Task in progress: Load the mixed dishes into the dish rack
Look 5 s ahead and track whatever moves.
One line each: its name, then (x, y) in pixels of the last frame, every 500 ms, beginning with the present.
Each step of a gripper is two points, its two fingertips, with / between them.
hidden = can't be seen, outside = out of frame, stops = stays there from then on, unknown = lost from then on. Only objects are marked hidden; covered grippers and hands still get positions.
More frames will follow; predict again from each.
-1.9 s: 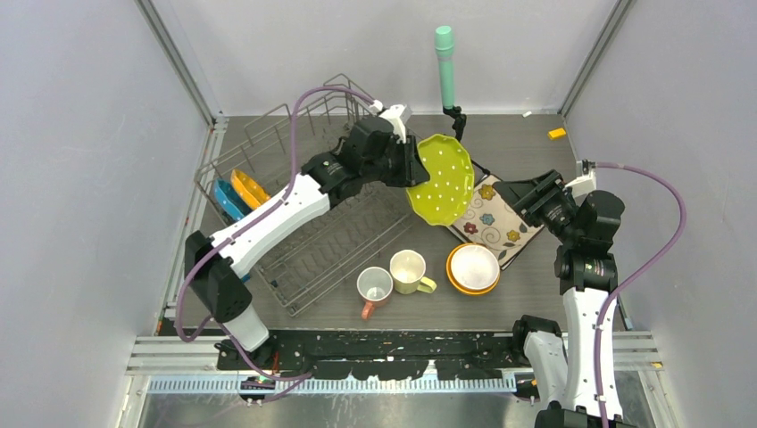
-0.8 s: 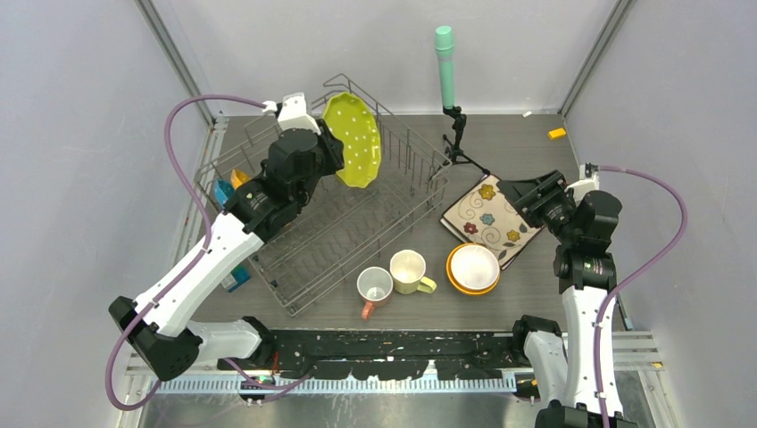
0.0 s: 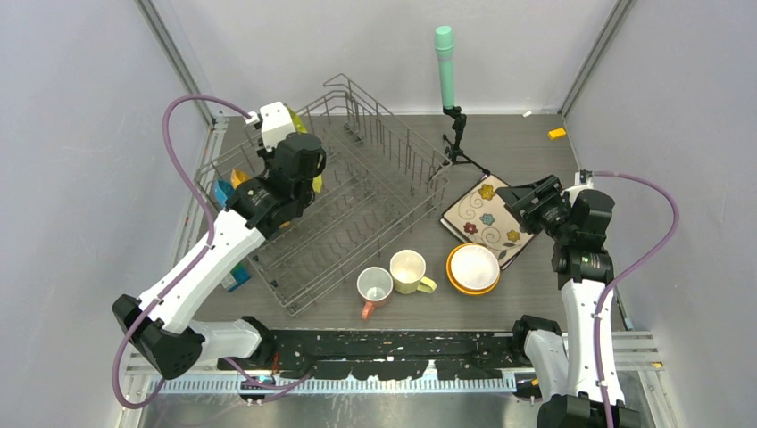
green dotted plate: (302, 149) hidden (263, 175) (269, 183) (274, 190) stops
robot's left gripper: (282, 154)/(291, 151) (256, 168)/(264, 164) (251, 175)/(258, 171) (259, 186)/(266, 182) (265, 192)/(272, 188) (260, 191)/(271, 185) (258, 191)/(269, 185) (256, 186)/(272, 179) (255, 183)/(281, 175) (264, 170)/(297, 161) (312, 156)/(344, 157)
robot's right gripper: (499, 190)/(508, 203) (500, 191)/(508, 204) (499, 191)/(508, 205) (499, 193)/(507, 207) (499, 194)/(507, 208) (498, 195)/(507, 210) (499, 196)/(507, 211) (499, 197)/(507, 211) (499, 198)/(507, 212) (503, 203)/(511, 218) (512, 220)/(522, 238)

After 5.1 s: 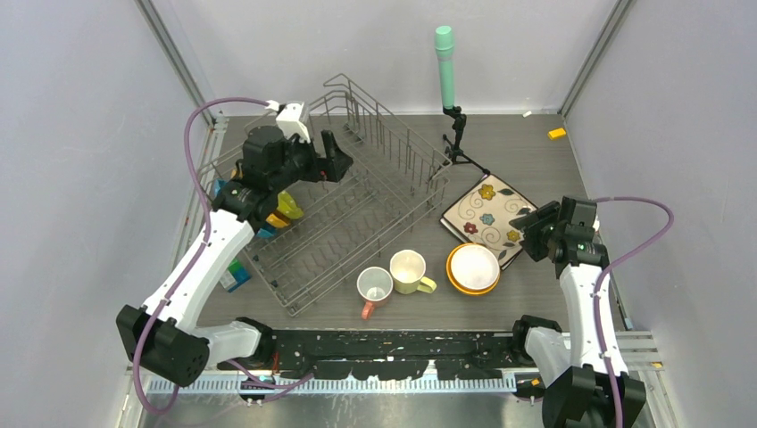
robot's left gripper: (321, 156)/(351, 159) (348, 163)/(371, 169) stops
robot's right gripper: (513, 223)/(522, 241) (519, 234)/(529, 254) (513, 238)/(521, 254) (512, 241)/(516, 252) (511, 239)/(513, 248) (509, 240)/(510, 247) (507, 241)/(507, 245) (510, 241)/(510, 245) (514, 240)/(515, 242) (519, 244)/(520, 248) (512, 234)/(513, 242)

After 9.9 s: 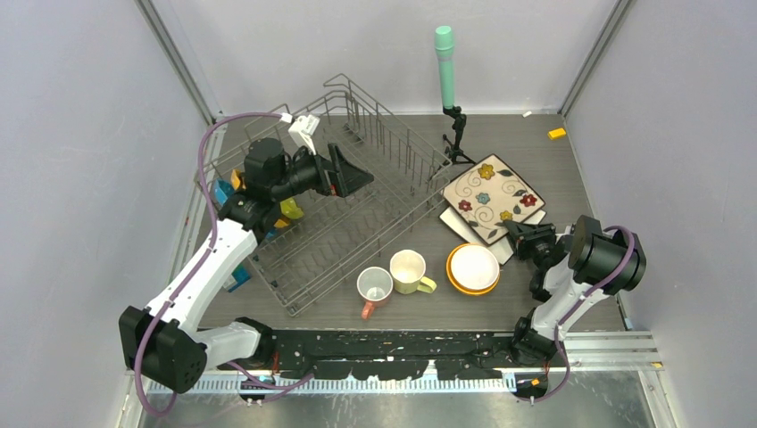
square floral plate: (493, 200) (493, 199) (493, 198) (493, 197) (497, 197) (500, 200) (501, 202) (504, 194) (506, 177) (506, 161) (496, 157)
robot's left gripper: (350, 171)/(372, 176) (350, 172)/(372, 176) (350, 172)/(373, 176) (350, 172)/(373, 176) (350, 172)/(373, 176) (351, 172)/(373, 177) (351, 173)/(373, 177) (357, 176)/(378, 179) (373, 169)/(392, 173) (374, 165)/(393, 169) (381, 164)/(400, 168)
robot's right gripper: (507, 220)/(507, 226) (505, 220)/(505, 226) (505, 219)/(505, 224) (505, 220)/(505, 221) (510, 220)/(510, 221) (514, 223)/(514, 224) (513, 226)/(513, 227) (515, 219)/(515, 220) (519, 202)/(519, 203) (522, 189)/(522, 190) (522, 179)/(522, 179)

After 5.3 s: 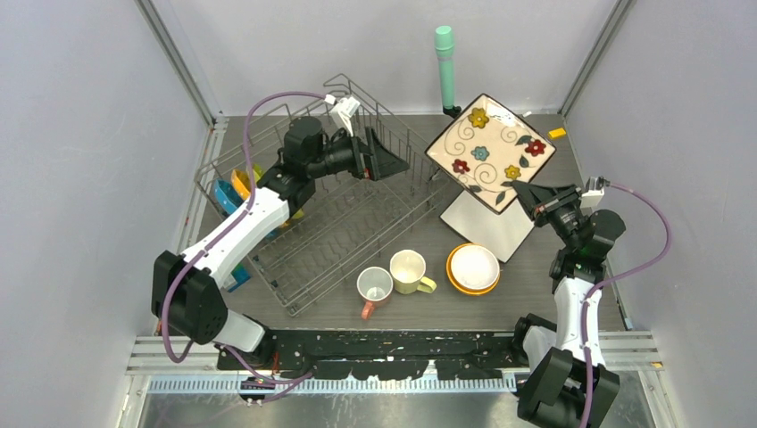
square floral plate: (490, 154) (476, 166) (465, 173) (461, 174) (458, 175) (455, 176) (452, 177) (445, 178) (437, 177) (430, 177) (423, 179)
robot's left gripper: (390, 161)/(408, 165) (411, 169)/(430, 174) (423, 155)/(440, 160) (427, 161)/(440, 165) (430, 164)/(437, 167) (430, 165)/(434, 165) (425, 167)/(429, 167) (419, 170)/(423, 170) (410, 172)/(415, 171) (402, 165)/(406, 165) (397, 165)/(402, 165)
robot's right gripper: (514, 182)/(514, 183) (503, 191)/(503, 192) (497, 197)/(497, 197) (494, 197)/(494, 198) (491, 197)/(491, 198) (490, 198)/(490, 199) (488, 195)/(488, 198) (488, 194)/(488, 198) (481, 193)/(482, 198) (477, 188)/(477, 193) (475, 187)/(476, 191)

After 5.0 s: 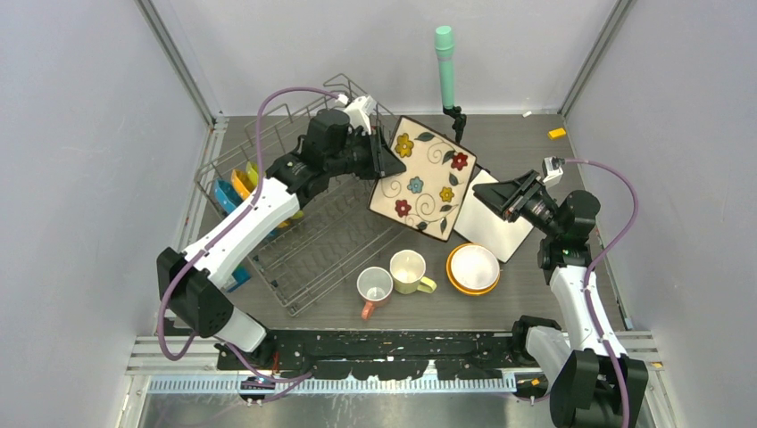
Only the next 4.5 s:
square floral plate: (423, 179) (389, 170) (349, 160) (325, 159) (301, 158) (288, 158) (285, 157) (282, 157) (279, 161) (278, 170)
robot's left gripper: (399, 165)/(403, 165) (379, 159)/(384, 159) (326, 151)/(331, 150) (303, 152)/(309, 151) (280, 146)/(285, 144) (261, 147)/(266, 145) (259, 148)/(264, 146) (258, 148)/(263, 146) (251, 149)/(256, 147) (250, 152)/(255, 149)

